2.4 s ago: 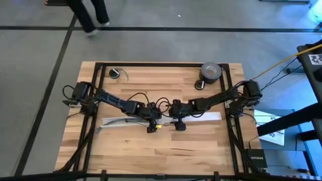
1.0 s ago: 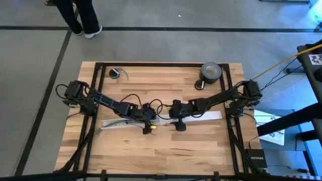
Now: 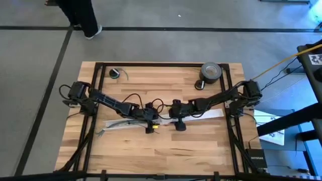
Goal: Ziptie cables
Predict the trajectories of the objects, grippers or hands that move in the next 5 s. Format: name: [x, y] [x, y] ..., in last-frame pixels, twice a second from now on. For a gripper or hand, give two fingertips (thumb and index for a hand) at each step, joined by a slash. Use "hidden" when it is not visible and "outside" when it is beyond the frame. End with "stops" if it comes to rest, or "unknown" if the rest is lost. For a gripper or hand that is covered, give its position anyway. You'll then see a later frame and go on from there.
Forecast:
white split cable sleeve: [164, 119] [164, 119] [164, 119] [164, 119] [162, 118] [160, 119] [158, 119] stops
right gripper: [170, 118]/[170, 123] [170, 118]/[170, 122] [170, 118]/[170, 122] [170, 118]/[170, 122] [167, 117]/[167, 121] [165, 118]/[165, 122] stops

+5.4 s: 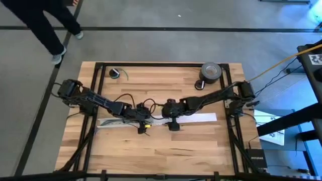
human hand: outside outside [51, 34]/[57, 33] [58, 45]/[63, 44] [61, 51]/[66, 50] outside outside outside [18, 29]/[23, 30] [23, 17]/[27, 18] [28, 5]/[32, 7]

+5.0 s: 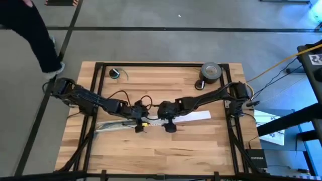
left gripper: [148, 116]/[148, 123] [146, 113]/[146, 122] [144, 111]/[144, 121] [142, 109]/[142, 120] [143, 111]/[143, 121] [144, 112]/[145, 122] [145, 113]/[147, 123] [144, 113]/[147, 123] [142, 114]/[147, 123] stops
right gripper: [159, 120]/[160, 124] [157, 118]/[157, 125] [154, 117]/[154, 126] [151, 116]/[151, 127] [163, 113]/[163, 124] [169, 110]/[169, 121] [168, 108]/[168, 119] stops

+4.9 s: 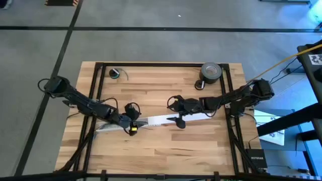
left gripper: [141, 115]/[146, 124] [143, 122]/[145, 125] [145, 122]/[146, 125] stops
right gripper: [168, 107]/[167, 119] [168, 107]/[167, 119] [167, 109]/[166, 120] [165, 111]/[165, 122] [163, 113]/[164, 125] [163, 114]/[164, 125] [163, 114]/[164, 125] [163, 115]/[164, 125] [164, 116]/[165, 124] stops

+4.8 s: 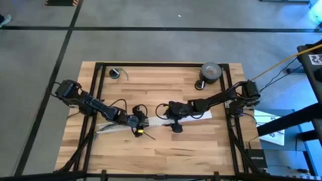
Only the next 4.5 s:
left gripper: [146, 122]/[147, 125] [146, 122]/[147, 125] [146, 122]/[147, 125] [146, 123]/[147, 125] [145, 123]/[146, 126] [145, 124]/[146, 126] [145, 124]/[146, 127] [146, 120]/[147, 127] [147, 116]/[149, 126] [147, 116]/[149, 126]

